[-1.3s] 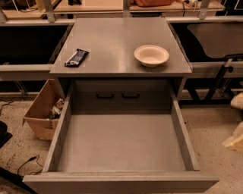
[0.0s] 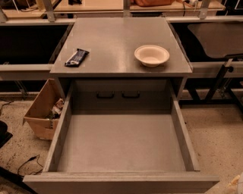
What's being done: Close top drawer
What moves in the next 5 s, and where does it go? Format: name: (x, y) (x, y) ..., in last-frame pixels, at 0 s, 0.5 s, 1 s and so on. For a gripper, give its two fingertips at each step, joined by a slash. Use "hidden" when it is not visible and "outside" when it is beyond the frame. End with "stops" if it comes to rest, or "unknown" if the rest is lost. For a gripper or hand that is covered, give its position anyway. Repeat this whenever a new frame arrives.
grey top drawer: (121, 137) (121, 137) (121, 137) (121, 136) (121, 132) (121, 127) (121, 119) (121, 114) (121, 109) (121, 105) (121, 104)
robot gripper: (229, 185)/(224, 192) (222, 192)/(221, 192) outside (176, 190)/(175, 192) (173, 187)/(172, 192) (167, 179)/(166, 185) (158, 161)/(158, 168) (152, 151)/(152, 157) (145, 141)/(145, 147) (141, 135)/(140, 139) (142, 133)/(141, 138)

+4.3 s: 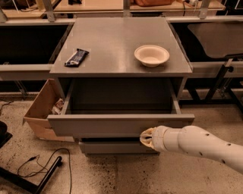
grey top drawer: (121, 106) (121, 105) (121, 103) (121, 101) (121, 99) (121, 97) (121, 95) (121, 95) (121, 94) (121, 94) (120, 92)
robot gripper: (141, 135)/(140, 139) (141, 134)/(141, 138) (143, 131)/(142, 135) (144, 127)/(144, 131) (145, 121)/(145, 125) (146, 117)/(146, 121) (147, 112)/(147, 116) (147, 111)/(147, 119) (147, 110)/(147, 122) (147, 108)/(147, 127) (148, 103)/(150, 135)

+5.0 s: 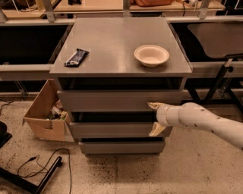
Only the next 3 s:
robot gripper: (148, 103)/(150, 135) (150, 109)/(150, 132) (154, 129)/(155, 139) (167, 112)/(167, 119) (172, 100)/(175, 120) (174, 92)/(180, 130) (176, 84)/(185, 140)

